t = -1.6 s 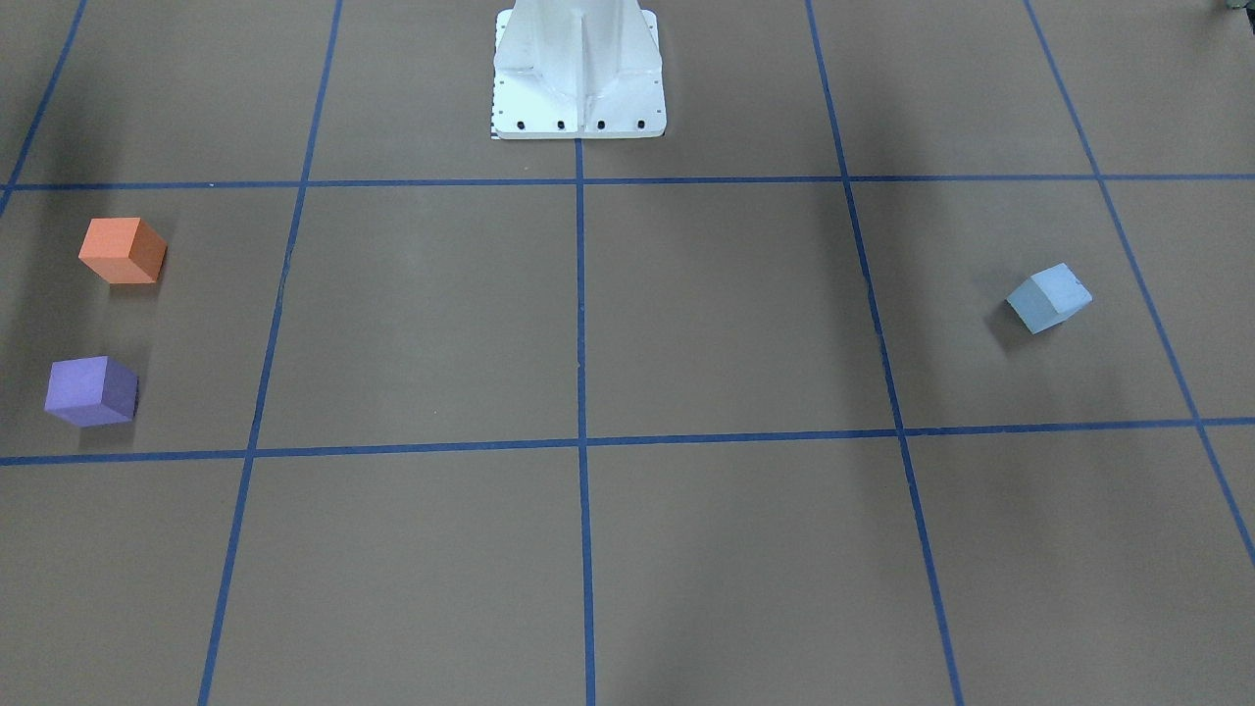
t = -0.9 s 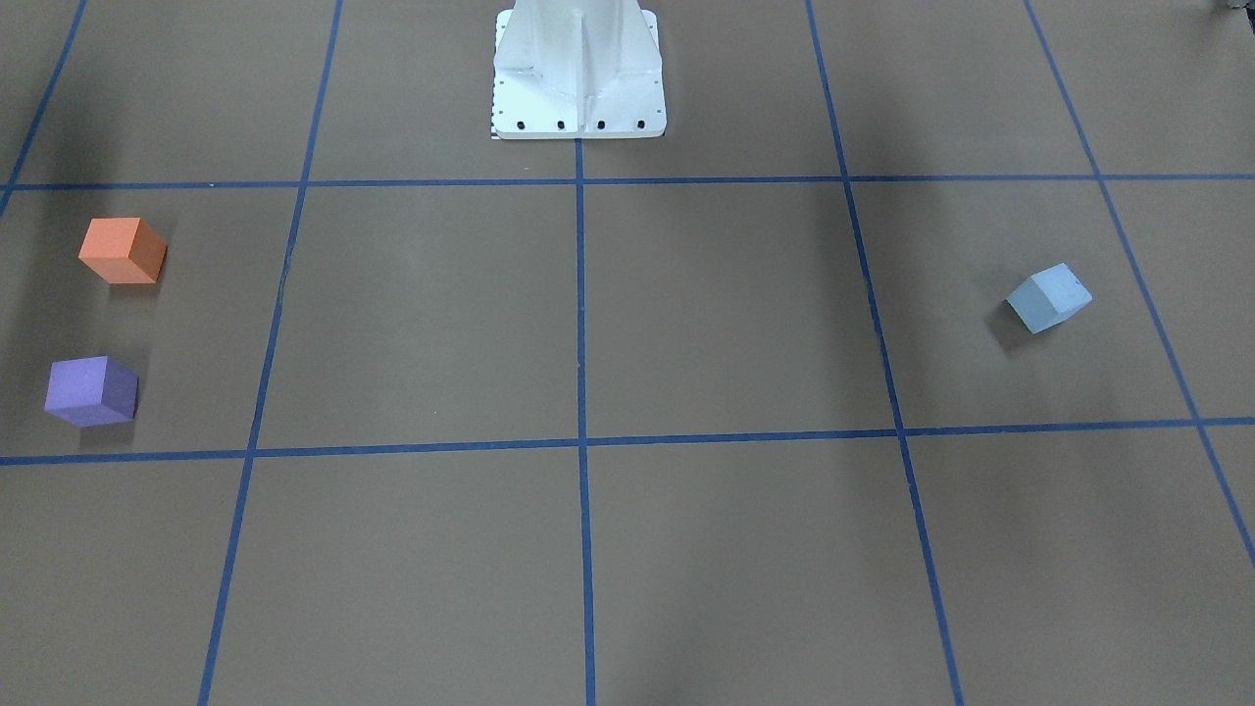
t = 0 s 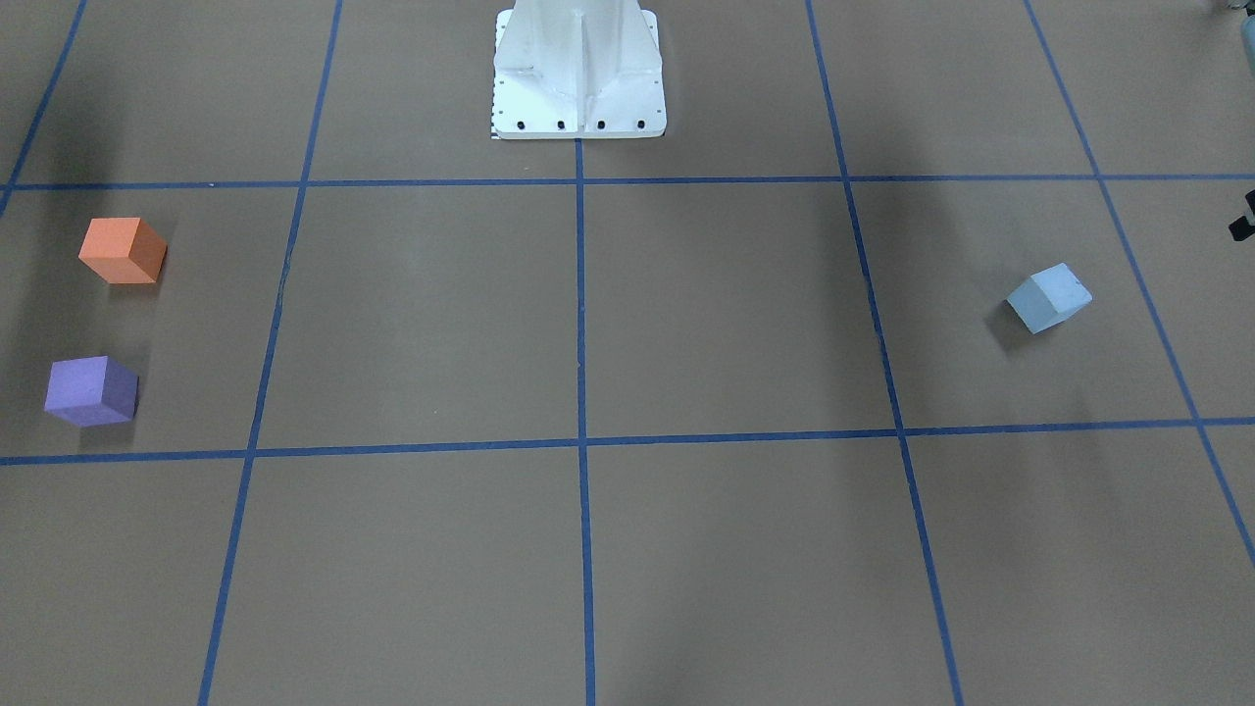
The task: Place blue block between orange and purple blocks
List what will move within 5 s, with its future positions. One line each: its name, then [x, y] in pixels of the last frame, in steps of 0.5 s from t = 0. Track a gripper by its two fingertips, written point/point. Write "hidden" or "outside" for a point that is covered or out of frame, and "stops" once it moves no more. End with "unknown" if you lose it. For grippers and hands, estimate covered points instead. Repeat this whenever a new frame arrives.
light blue block: [1049, 298] [1049, 298] [1049, 298] [1049, 298] [1026, 301] [935, 314] [833, 319] [710, 310] [587, 302] [575, 311] [575, 312]
robot's left gripper: outside/[1237, 235] [1207, 264]/[1144, 269] [1116, 290]/[1057, 299] [1081, 290]/[1025, 300] [1059, 294]/[1020, 301] [994, 308]/[958, 305] [821, 312]/[780, 307] [651, 286]/[611, 285] [596, 305]/[558, 307] [610, 300]/[540, 302] [749, 278]/[671, 270]
robot's right gripper: outside outside outside outside outside outside outside outside outside outside [123, 293]/[39, 311]

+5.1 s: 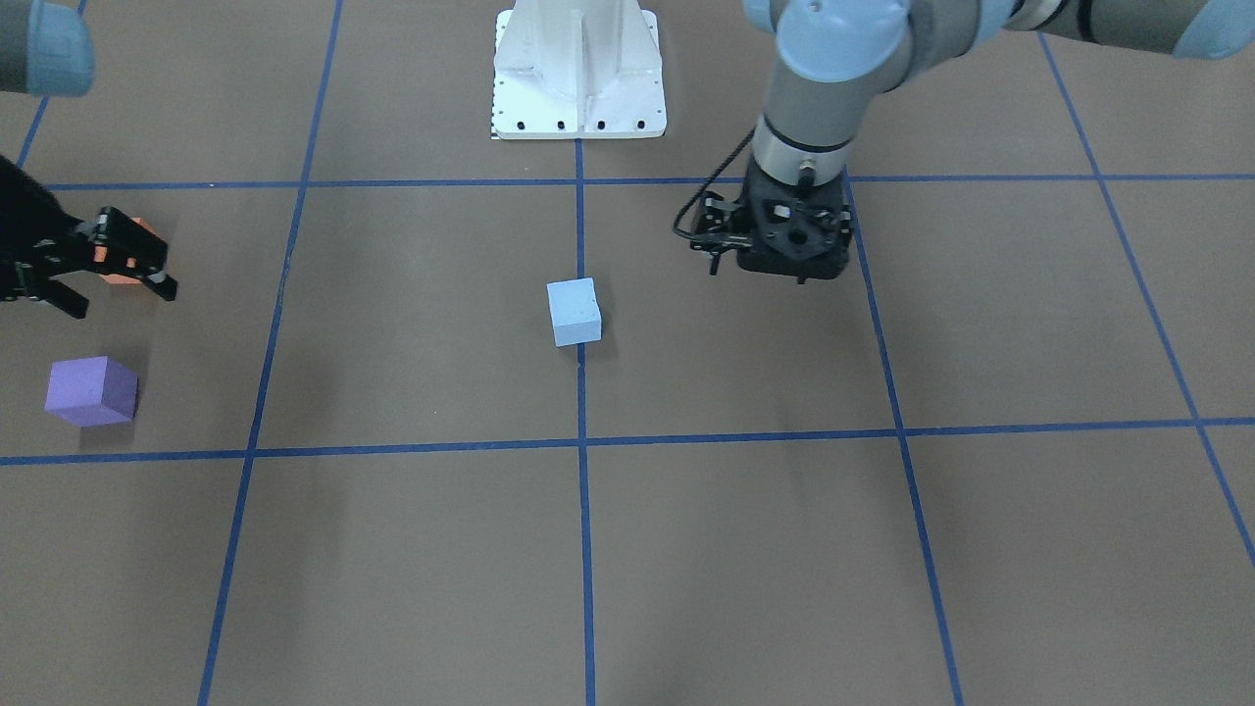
light blue block: [575, 312] [575, 312] [575, 312] [575, 312] [575, 312] [511, 314] [368, 319] [225, 324] [158, 323] [115, 319] [106, 320]
robot's left gripper: [794, 281]/[715, 272] [1114, 314]/[1028, 292] outside outside outside outside outside stops
robot's right gripper: [173, 295]/[90, 312] [440, 278]/[361, 293] [559, 286]/[485, 297] [610, 305]/[543, 316] [606, 310]/[546, 320] [573, 330]/[531, 336] [397, 334]/[349, 341] [181, 312]/[131, 322] [98, 293]/[52, 296] [128, 314]/[84, 316] [140, 319]/[88, 323]

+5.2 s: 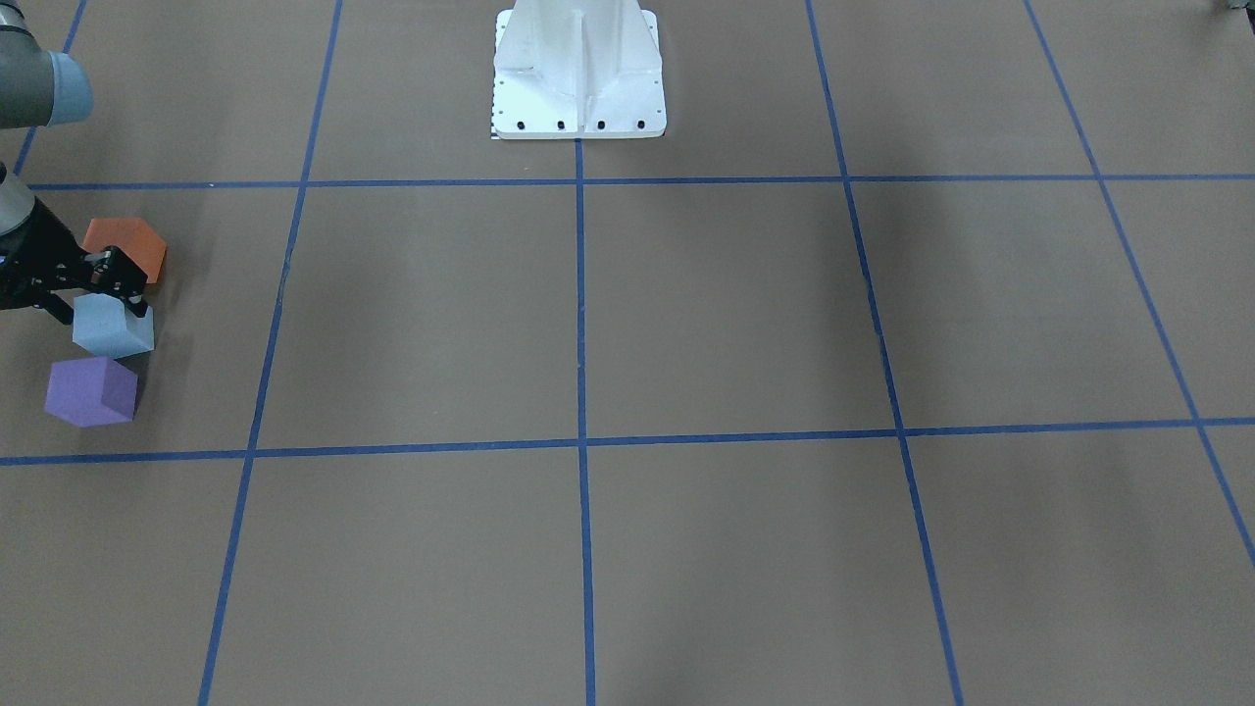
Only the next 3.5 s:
robot's right gripper: [143, 311]/[75, 320] [32, 289]/outside outside outside outside outside outside outside

